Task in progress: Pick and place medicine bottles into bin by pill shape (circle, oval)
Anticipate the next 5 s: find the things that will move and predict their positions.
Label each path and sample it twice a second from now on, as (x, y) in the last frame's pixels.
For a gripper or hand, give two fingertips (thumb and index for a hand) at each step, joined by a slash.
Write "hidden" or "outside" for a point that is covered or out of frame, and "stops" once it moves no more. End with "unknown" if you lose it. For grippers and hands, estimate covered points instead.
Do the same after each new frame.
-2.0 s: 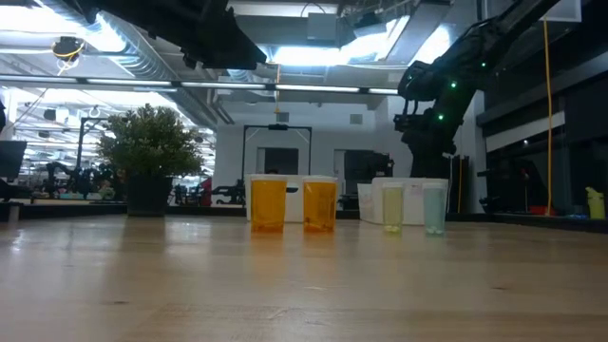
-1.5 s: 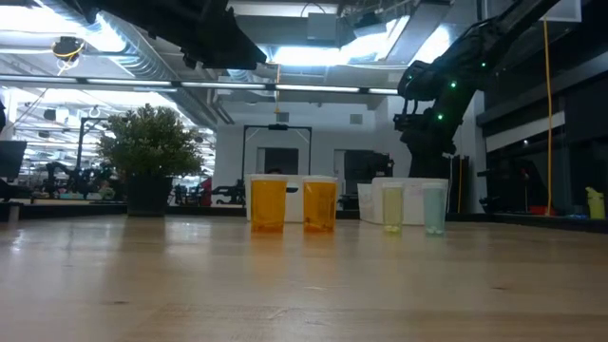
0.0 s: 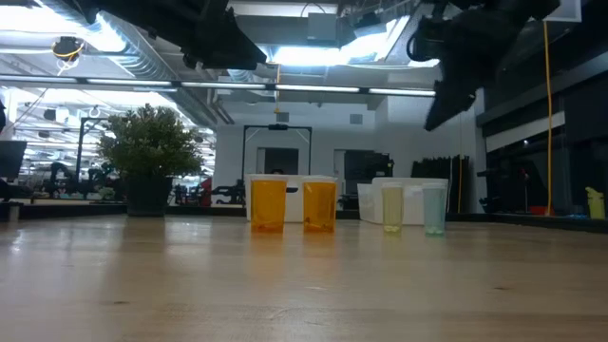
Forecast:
pale blue medicine bottle: (434, 209) (434, 209) (434, 209) (434, 209) (433, 209) (429, 209) (424, 209) (420, 208) (420, 209) (421, 209) (419, 198)
robot's right gripper: (430, 121)/(428, 130) (451, 126)/(449, 132) (449, 126)/(449, 133) (456, 138)/(458, 143) (479, 176)/(473, 181) (459, 186)/(453, 188) (430, 196)/(426, 196) (420, 192)/(418, 192) stops

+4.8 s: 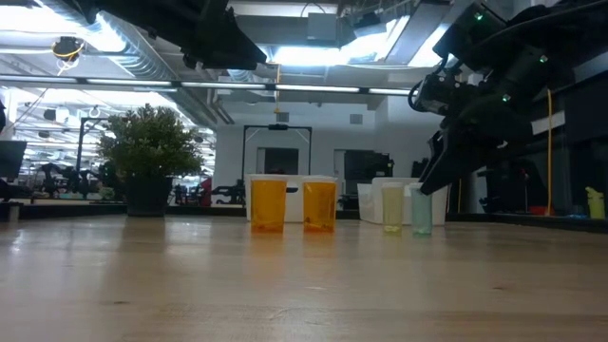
pale blue medicine bottle: (421, 209) (416, 180) (405, 152) (378, 141) hidden hidden hidden hidden hidden hidden hidden
robot's right gripper: (423, 192)/(418, 193) (422, 191)/(419, 193) (398, 125)/(401, 124) (375, 134)/(380, 134) (368, 188)/(373, 187) (365, 190)/(373, 189) (371, 141)/(380, 145) (434, 138)/(432, 152) (439, 178)/(433, 188) (407, 199)/(399, 199) (390, 204)/(382, 205)

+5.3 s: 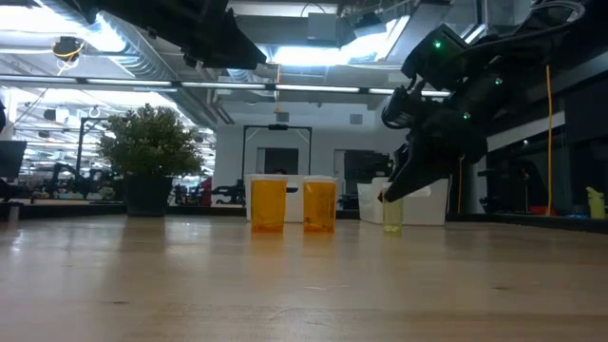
pale yellow medicine bottle: (392, 208) (396, 186) (401, 164) (405, 154) (409, 179) hidden hidden hidden hidden hidden hidden
human hand: outside outside outside outside outside outside (86, 86)/(93, 89) (119, 93)/(126, 92) outside outside outside
robot's right gripper: (387, 199)/(382, 201) (381, 191)/(379, 193) (384, 119)/(386, 118) (400, 150)/(405, 149) (403, 184)/(408, 183) (403, 191)/(408, 190) (406, 194)/(411, 193) (406, 194)/(411, 193) (401, 191)/(407, 191) stops

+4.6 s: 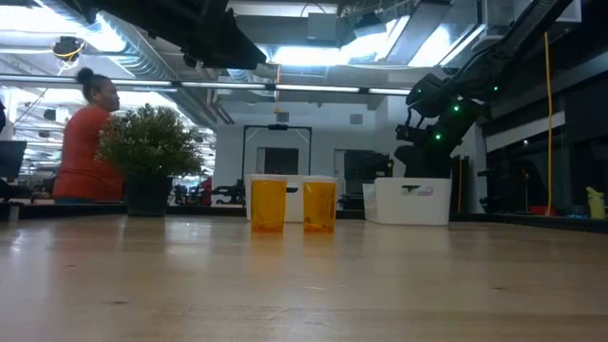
human hand: outside outside outside (84, 195)/(90, 200) (51, 180)/(62, 187) (98, 47)/(113, 41) (77, 45)/(84, 39) outside outside outside outside
robot's left gripper: (256, 66)/(265, 60) (256, 66)/(265, 60) (256, 66)/(265, 60) (256, 66)/(265, 60) (256, 66)/(265, 60) (256, 66)/(265, 60) (256, 66)/(265, 60) (256, 66)/(265, 60) (256, 66)/(265, 60) (258, 66)/(267, 58) (257, 41)/(255, 15)
robot's right gripper: (401, 191)/(407, 191) (399, 187)/(408, 185) (403, 141)/(411, 146) (432, 98)/(432, 113) (448, 96)/(445, 111) (458, 91)/(452, 104) (457, 94)/(454, 108) stops

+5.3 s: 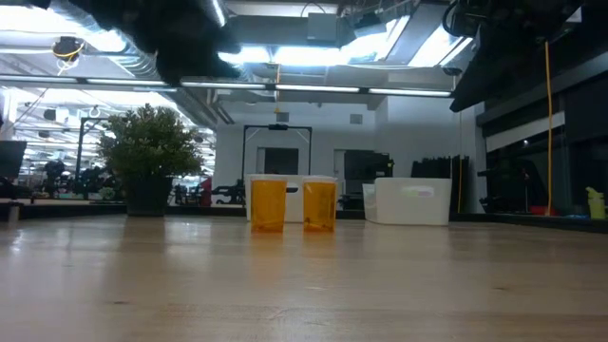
orange medicine bottle: (268, 203) (268, 203) (268, 203) (268, 203) (268, 203) (268, 203) (268, 203) (274, 194) (288, 151) (289, 118) (284, 144)
robot's left gripper: (237, 75)/(238, 55) (232, 146)/(233, 140) (232, 175)/(238, 175) (235, 178)/(244, 175) (236, 176)/(250, 175) (238, 202)/(251, 206) (265, 184)/(280, 185) (270, 185)/(282, 184) (295, 120)/(307, 112) (285, 109)/(296, 105) (280, 137)/(290, 133)

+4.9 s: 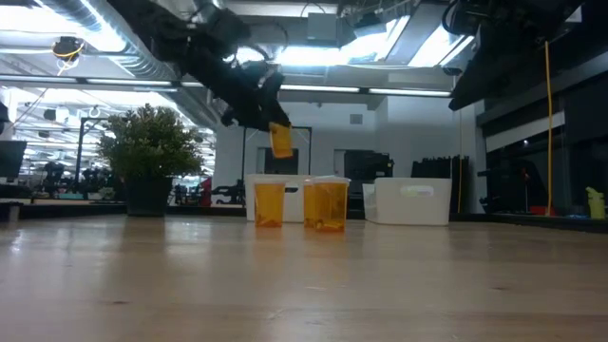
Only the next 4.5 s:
orange medicine bottle: (279, 138) (303, 168) hidden hidden hidden hidden hidden hidden hidden hidden
orange medicine bottle: (269, 203) (269, 203) (269, 203) (269, 203) (269, 203) (269, 203) (269, 203) (273, 203) (274, 202) (290, 143)
robot's left gripper: (278, 127)/(288, 123) (300, 157)/(311, 154) (294, 176)/(305, 177) (291, 175)/(306, 178) (298, 127)/(310, 123) (227, 151)/(227, 152) (245, 188)/(250, 190) (269, 197)/(277, 201) (276, 199)/(285, 202) (292, 144)/(301, 142)

